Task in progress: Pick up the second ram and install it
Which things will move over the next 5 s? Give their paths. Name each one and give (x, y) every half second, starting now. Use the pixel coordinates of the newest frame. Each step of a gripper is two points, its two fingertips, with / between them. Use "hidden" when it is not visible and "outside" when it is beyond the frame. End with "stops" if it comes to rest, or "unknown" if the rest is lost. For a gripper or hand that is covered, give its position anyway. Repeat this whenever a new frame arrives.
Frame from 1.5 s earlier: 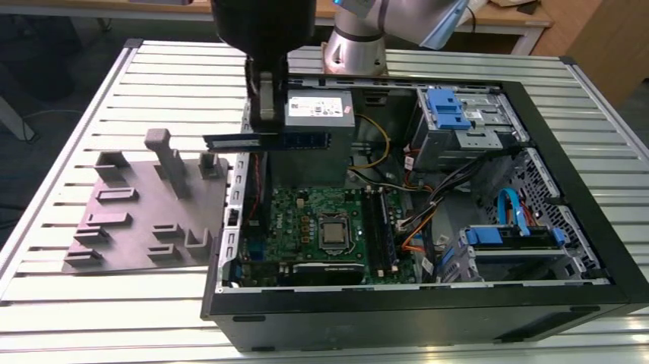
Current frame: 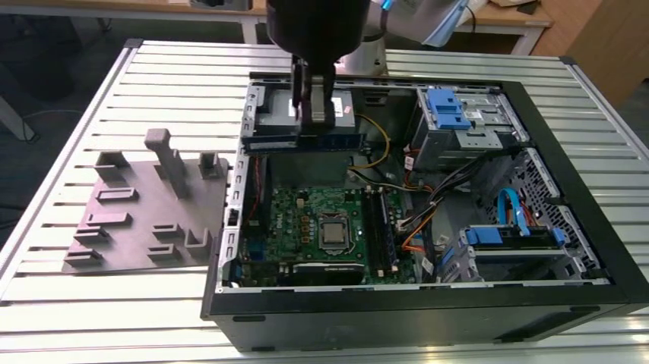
blue RAM stick: (303, 143) (313, 143) (322, 144) (330, 146) (338, 149) (345, 152) (351, 155) (355, 159) (357, 163) (357, 168) (355, 173)
gripper: (306, 142)/(306, 144) (316, 142)/(316, 145) (325, 143)/(326, 146) (334, 145)/(334, 147) (340, 146)/(341, 149) (347, 149)/(348, 152) (354, 152)/(354, 155) (358, 157)/(358, 159) (360, 162)/(361, 164) (359, 167)/(360, 169) (358, 171)/(359, 174)

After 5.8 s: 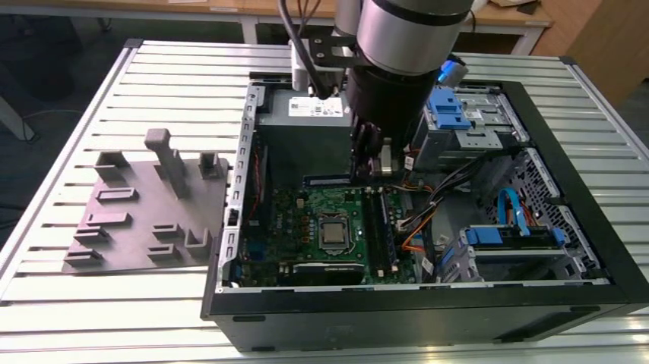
blue RAM stick: (355, 181) (354, 185) (354, 189) (354, 192) (354, 195) (354, 199) (354, 202) (354, 206) stops
gripper: (357, 178)/(357, 181) (356, 183)/(356, 185) (355, 187)/(355, 189) (354, 191)/(354, 193) (353, 195)/(354, 197) (353, 197)/(353, 199) (354, 205)/(354, 207) stops

